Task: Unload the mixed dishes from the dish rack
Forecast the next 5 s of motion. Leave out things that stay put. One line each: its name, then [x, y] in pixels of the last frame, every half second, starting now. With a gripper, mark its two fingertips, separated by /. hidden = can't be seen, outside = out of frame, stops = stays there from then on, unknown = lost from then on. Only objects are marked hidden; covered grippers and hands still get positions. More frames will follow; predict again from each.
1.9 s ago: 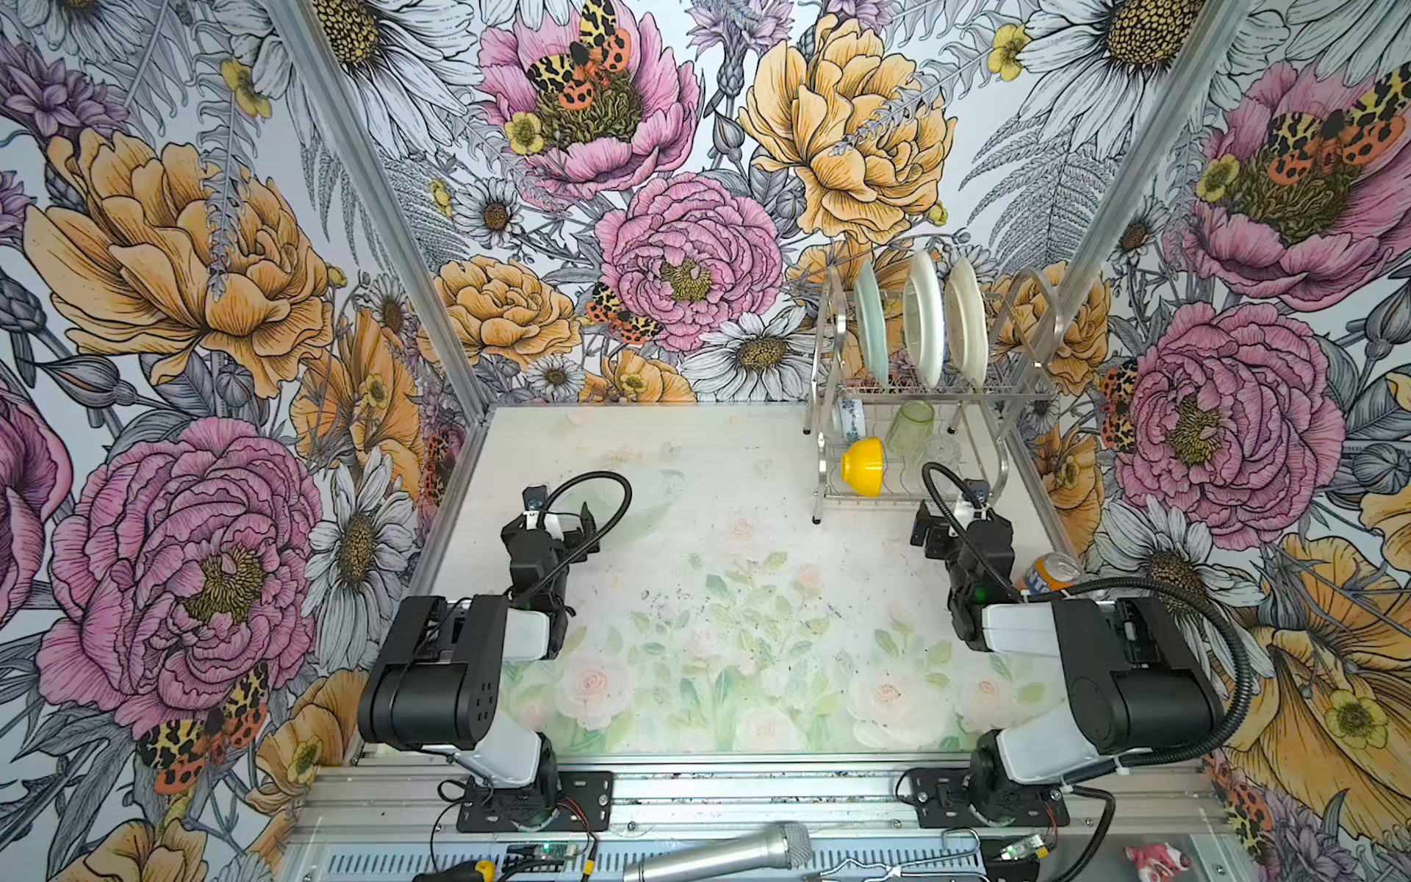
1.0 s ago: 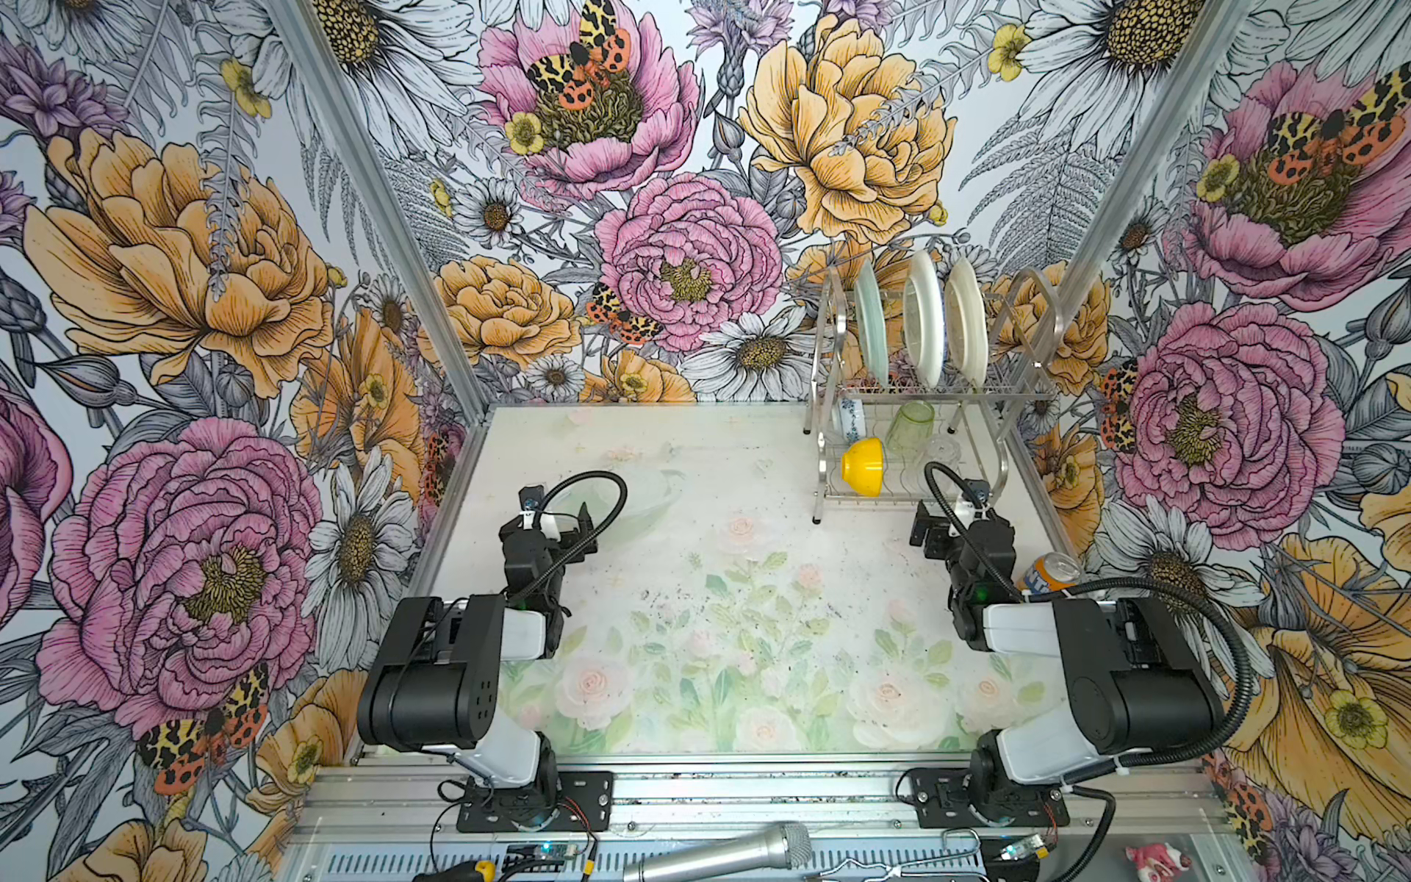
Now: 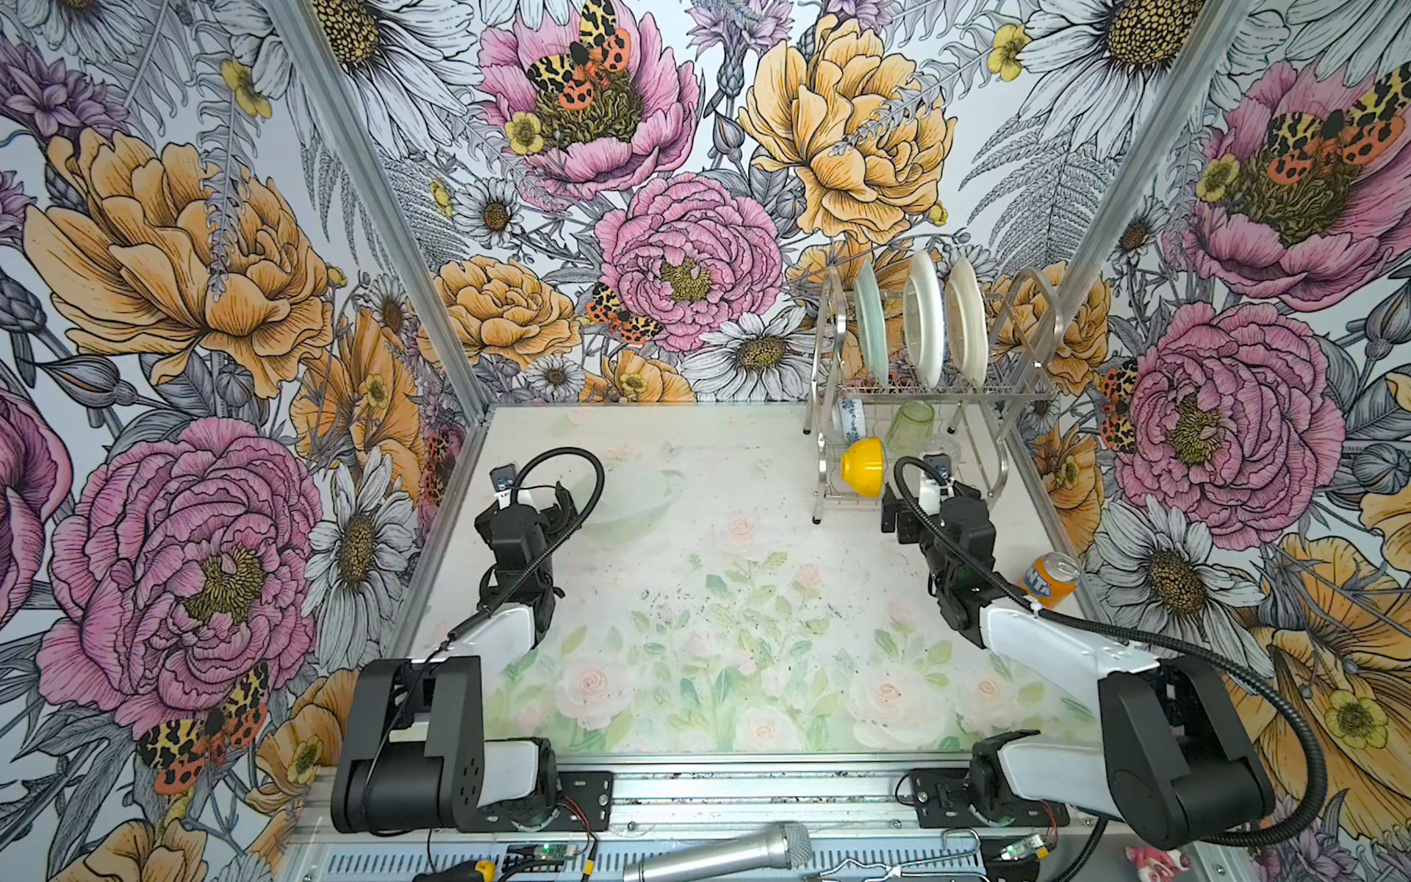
metal dish rack: [922, 392] [922, 392] [922, 392] [922, 392] [919, 395] [908, 404] [858, 423] [821, 436] [807, 441] stops
yellow bowl: [862, 465] [862, 465] [862, 465] [862, 465] [862, 465] [855, 474] [811, 505] [772, 521] [756, 527] stops
clear glass: [939, 461] [939, 461] [939, 461] [939, 461] [937, 463] [928, 470] [884, 496] [846, 507] [831, 512] stops
green glass: [908, 434] [908, 434] [908, 434] [908, 434] [906, 434] [897, 441] [851, 465] [815, 476] [800, 481] stops
blue and white bowl: [849, 417] [849, 417] [849, 417] [849, 417] [847, 419] [838, 428] [789, 454] [752, 467] [736, 472] stops
pale green plate: [871, 320] [871, 320] [871, 320] [871, 320] [869, 322] [860, 333] [796, 364] [750, 380] [732, 386] stops
white plate: [924, 318] [924, 318] [924, 318] [924, 318] [922, 320] [911, 329] [853, 355] [808, 369] [789, 375] stops
cream plate: [966, 320] [966, 320] [966, 320] [966, 320] [963, 322] [955, 329] [897, 355] [853, 366] [836, 370] stops
robot's left gripper: [502, 501]/[559, 485] [518, 497]/[576, 481] [525, 504]/[583, 489] [525, 504]/[582, 487] [523, 502]/[580, 485] [524, 504]/[581, 487] [522, 504]/[580, 487] [524, 503]/[581, 486] [525, 504]/[581, 487] [534, 496]/[591, 480] [566, 489]/[625, 476]
robot's right gripper: [889, 488]/[948, 483] [838, 478]/[883, 472] [811, 477]/[842, 474] [813, 475]/[827, 473] [814, 475]/[821, 474] [808, 488]/[815, 487] [760, 530]/[768, 528] [701, 554]/[713, 549] [723, 536]/[755, 524] [852, 528]/[887, 529] [891, 533]/[927, 540]

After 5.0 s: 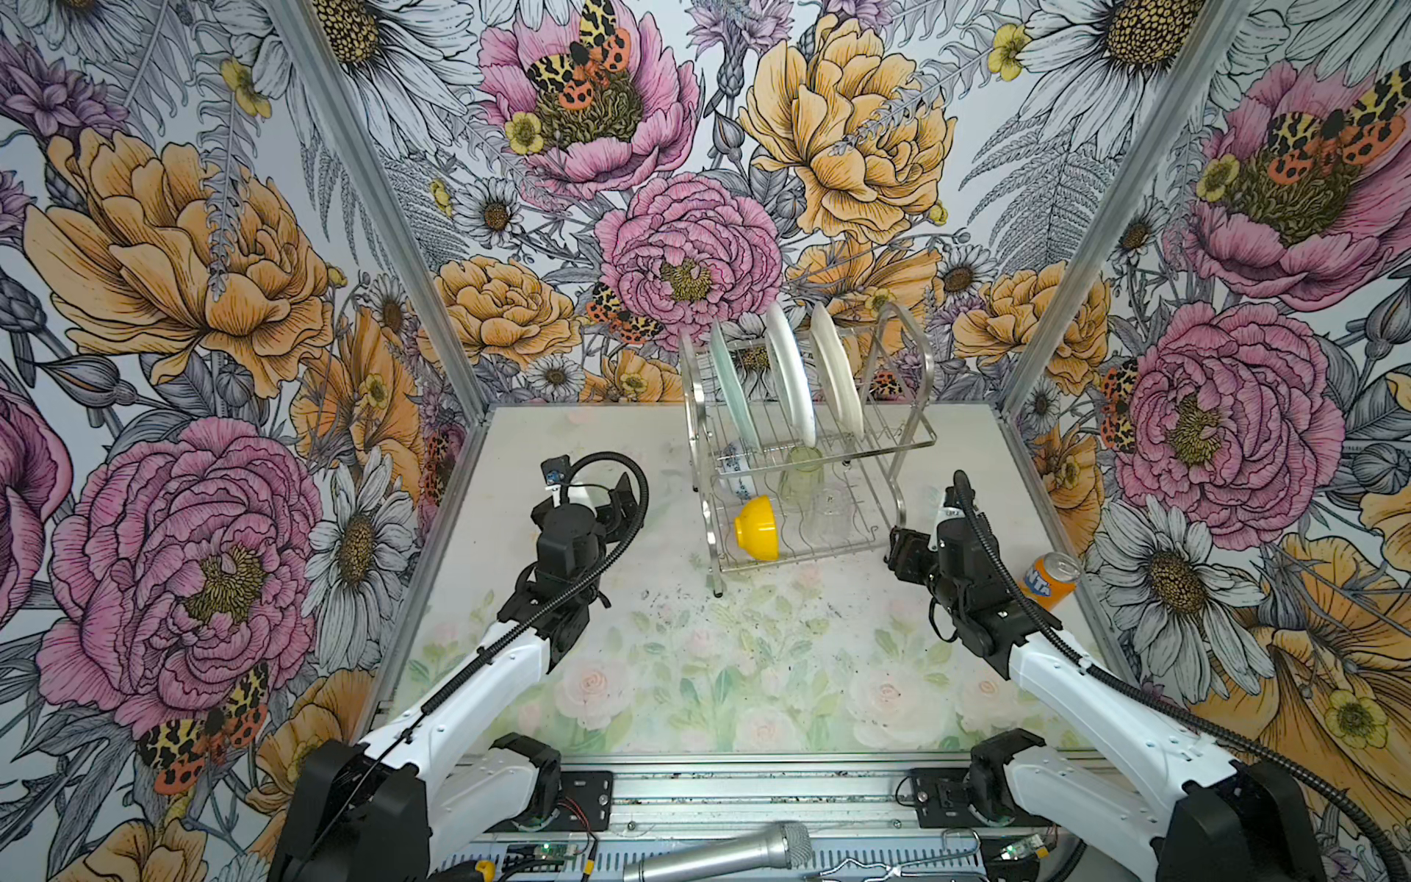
metal dish rack: [807, 441] [807, 441] [806, 440] [804, 438] [800, 442] [779, 449] [752, 454] stops
yellow bowl: [756, 527] [756, 527] [754, 525] [747, 520] [744, 523] [728, 531] [706, 540] stops
clear glass: [831, 512] [831, 512] [830, 511] [826, 512] [823, 517] [806, 524] [783, 529] [780, 529] [780, 529] [780, 529] hidden
green glass: [800, 481] [800, 481] [799, 480] [798, 477] [799, 481] [784, 486] [761, 490] stops
blue and white bowl: [736, 472] [736, 472] [736, 470] [736, 466] [736, 470] [720, 476] [697, 484] stops
pale green plate: [732, 386] [732, 386] [731, 384] [730, 378] [728, 383] [706, 390] [677, 398] stops
white plate: [789, 375] [789, 375] [787, 374] [783, 372] [780, 376] [758, 383] [730, 388] stops
cream plate: [836, 370] [836, 370] [834, 370] [830, 370] [827, 376] [806, 383] [779, 388] stops
robot's left gripper: [566, 489]/[625, 476] [562, 493]/[620, 478] [562, 496]/[621, 481] [569, 503]/[626, 488] [580, 502]/[638, 489] [572, 497]/[631, 483] [569, 502]/[628, 488] [555, 509]/[615, 494] [558, 524]/[617, 509] [564, 535]/[623, 520] [567, 541]/[624, 527]
robot's right gripper: [891, 533]/[927, 540] [892, 512]/[924, 517] [887, 503]/[895, 503] [882, 506]/[890, 506] [877, 518]/[885, 517] [862, 524]/[870, 523] [836, 525]/[843, 523] [828, 529]/[852, 525] [824, 550]/[850, 543] [737, 570]/[756, 557] [709, 560]/[725, 549]

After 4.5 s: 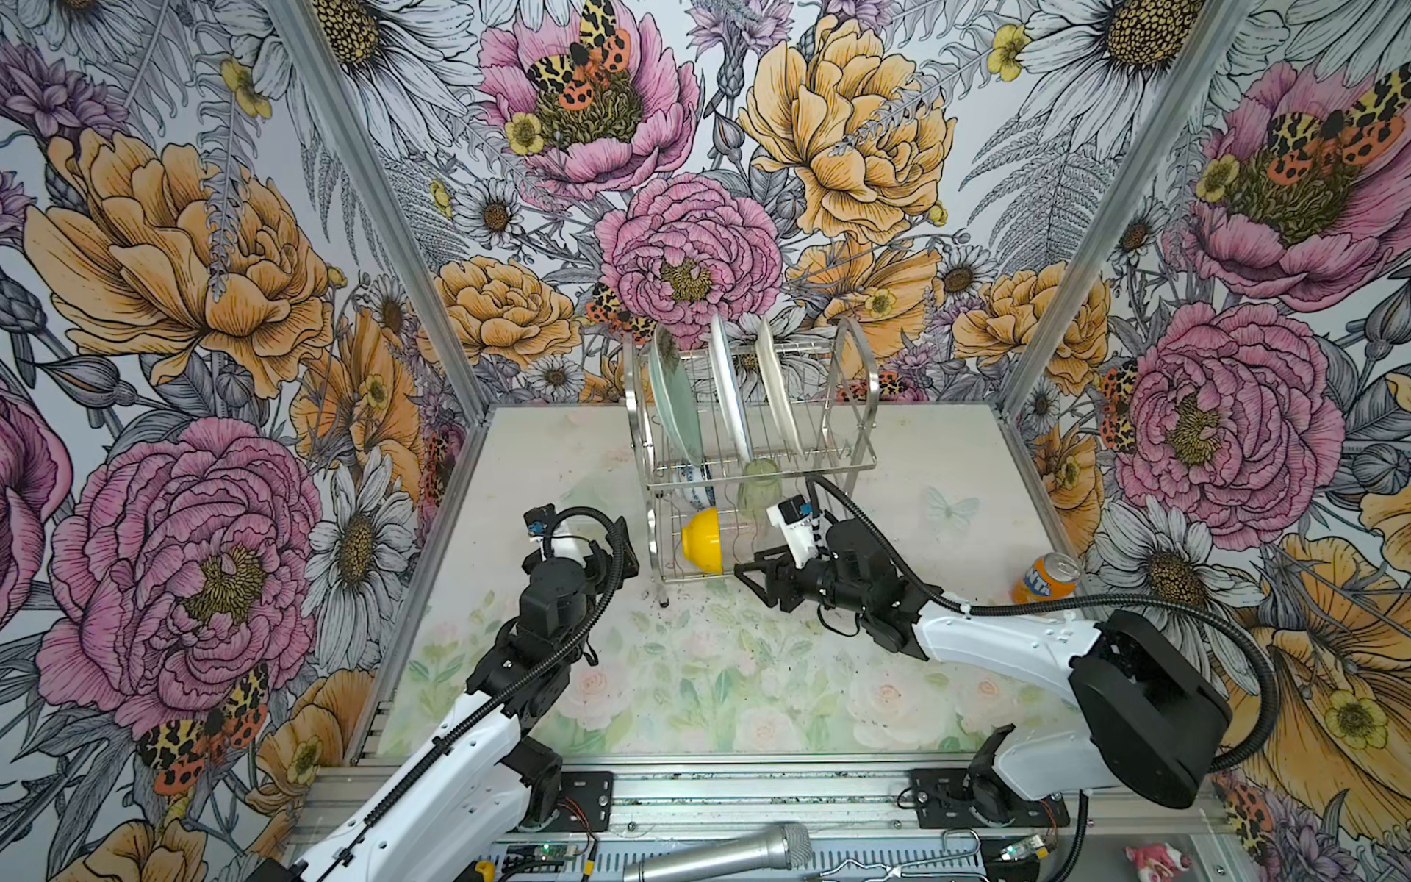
yellow bowl: [703, 540] [703, 540] [703, 540] [703, 540] [700, 538] [694, 540] [692, 540] [724, 540] [792, 537] [867, 532] [924, 542]
robot's left gripper: [564, 535]/[623, 520] [567, 541]/[624, 527] [567, 541]/[624, 527] [567, 541]/[625, 527] [567, 541]/[624, 527] [566, 541]/[624, 527] [565, 541]/[623, 527] [566, 541]/[624, 528] [579, 540]/[635, 530] [654, 533]/[705, 557] [737, 566]/[774, 618]
robot's right gripper: [737, 570]/[756, 557] [709, 560]/[725, 549] [704, 561]/[716, 553] [703, 558]/[709, 554] [696, 553]/[699, 551] [684, 554]/[686, 552] [681, 559]/[683, 557] [710, 562]/[712, 560] [771, 562]/[774, 559] [848, 547]/[852, 546] [902, 547]/[906, 547]

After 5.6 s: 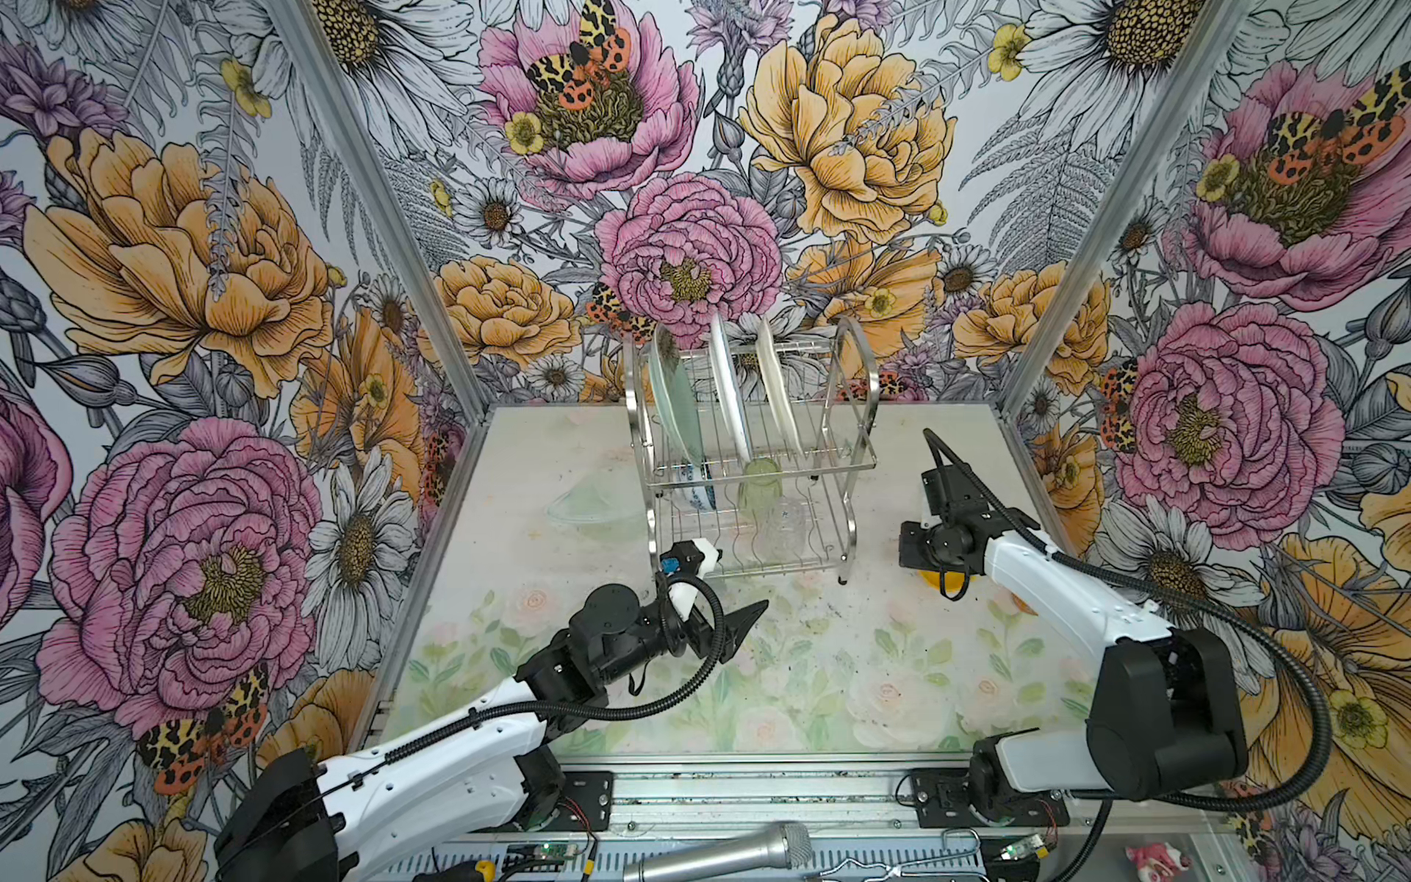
yellow bowl: [944, 560] [940, 547] [936, 534] stops
robot's left gripper: [723, 554]/[766, 603] [697, 545]/[746, 589] [682, 540]/[733, 578] [678, 538]/[730, 573] [673, 539]/[726, 569] [655, 539]/[709, 562] [639, 539]/[696, 558] [644, 537]/[702, 555] stops
robot's right gripper: [912, 552]/[916, 553] [907, 542]/[911, 542] [893, 537]/[913, 537] [890, 523]/[920, 524] [888, 523]/[925, 526] [817, 549]/[861, 546] [775, 555]/[825, 542] [765, 543]/[815, 528] [761, 532]/[813, 519] [760, 525]/[810, 517] [765, 517]/[804, 512]

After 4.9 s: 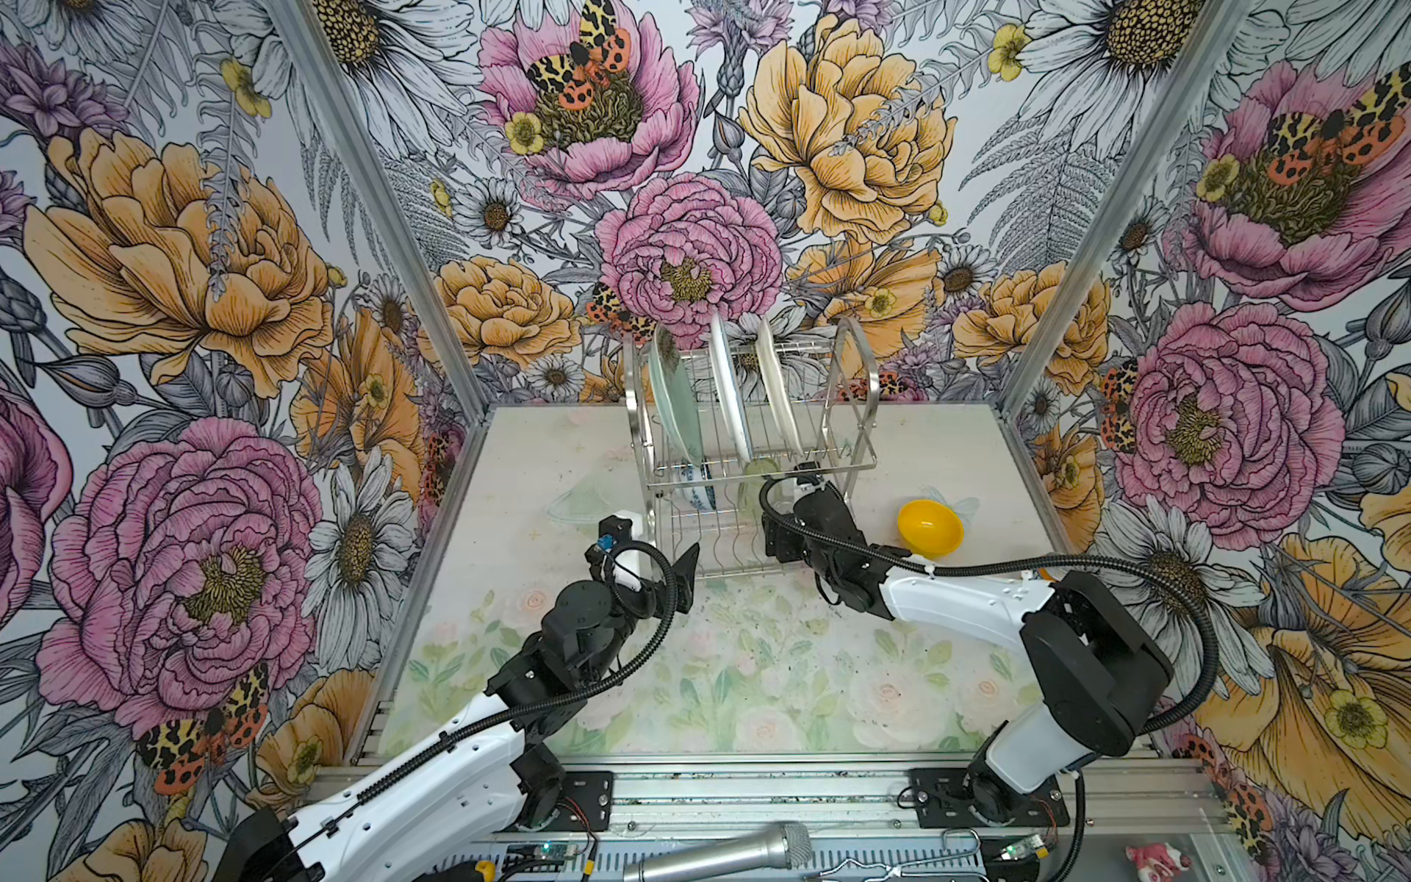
clear glass: [780, 525] [778, 523] [772, 523] [778, 527] [783, 534] [787, 529] [792, 537] stops
robot's left gripper: [637, 530]/[696, 546] [637, 530]/[696, 545] [646, 532]/[703, 549] [670, 537]/[723, 556] [726, 538]/[776, 570] [736, 538]/[785, 573] [754, 538]/[796, 573] [790, 547]/[818, 575] [810, 555]/[823, 570] [823, 570]/[827, 576] [812, 562]/[816, 566]
robot's right gripper: [764, 518]/[806, 513] [765, 514]/[803, 512] [767, 518]/[801, 518] [777, 517]/[805, 519] [785, 522]/[808, 524] [798, 512]/[818, 513] [804, 519]/[820, 520] [813, 526]/[825, 527] [818, 526]/[827, 527] [821, 528]/[826, 532] [815, 540]/[827, 543]

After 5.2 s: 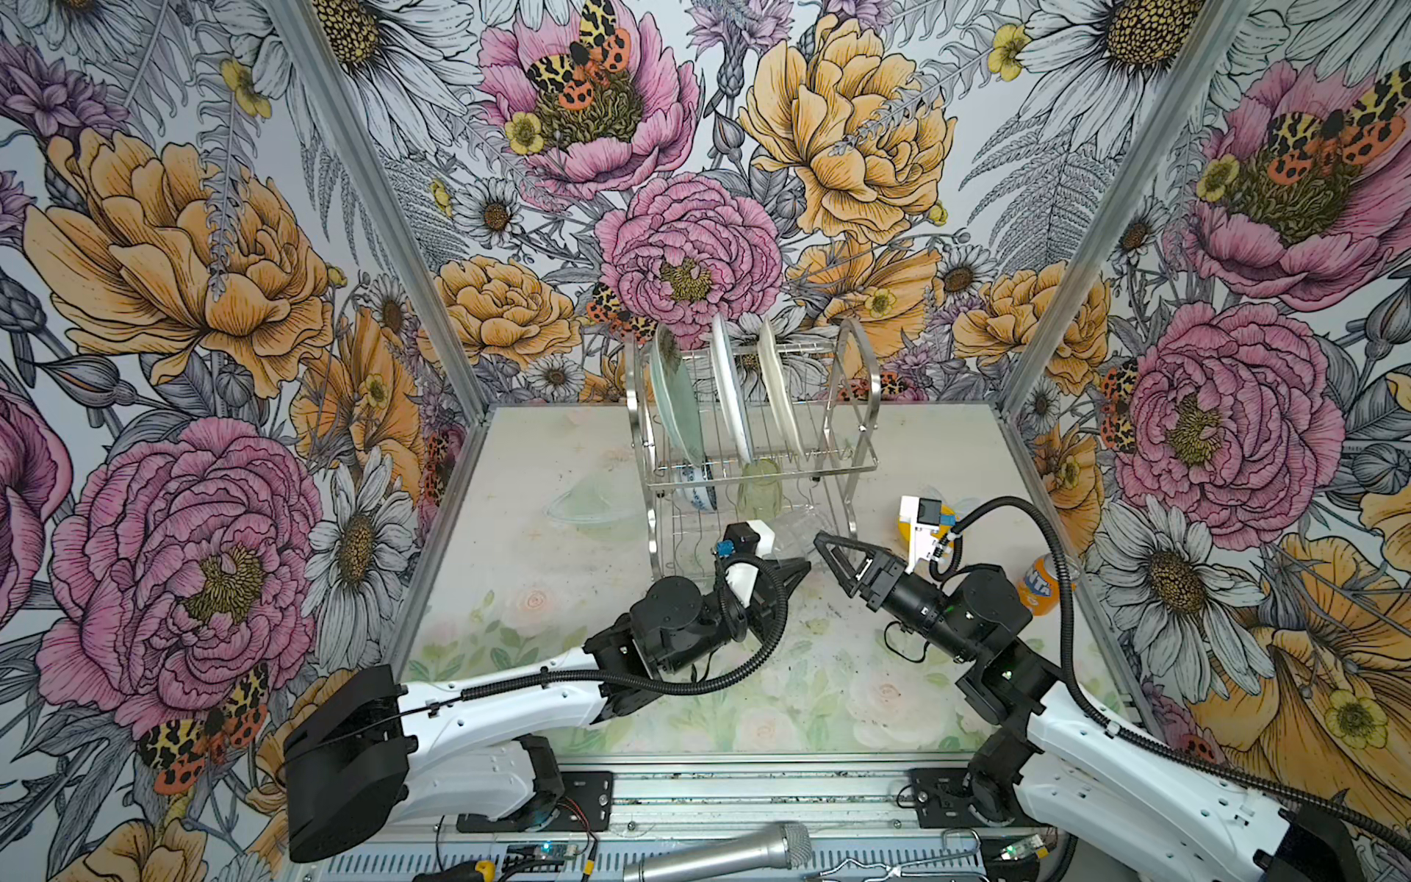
clear glass: [791, 540] [771, 536] [733, 539] [657, 553] [601, 532] [545, 511] [545, 487] [551, 490] [551, 490] hidden [551, 490]
robot's left gripper: [806, 561]/[809, 565] [789, 556]/[792, 560] [746, 558]/[750, 560] [669, 555]/[674, 556] [539, 547]/[543, 545] [537, 507]/[540, 505] [549, 475]/[553, 473] [565, 484]/[569, 483] [539, 478]/[586, 462] [538, 497]/[592, 474] [568, 545]/[618, 520]
robot's right gripper: [816, 539]/[829, 541] [816, 537]/[834, 540] [807, 546]/[838, 546] [799, 555]/[839, 546] [793, 563]/[836, 551] [792, 566]/[835, 552] [795, 563]/[838, 549] [797, 565]/[840, 551] [797, 566]/[841, 553] [792, 574]/[834, 560] [769, 552]/[814, 541]

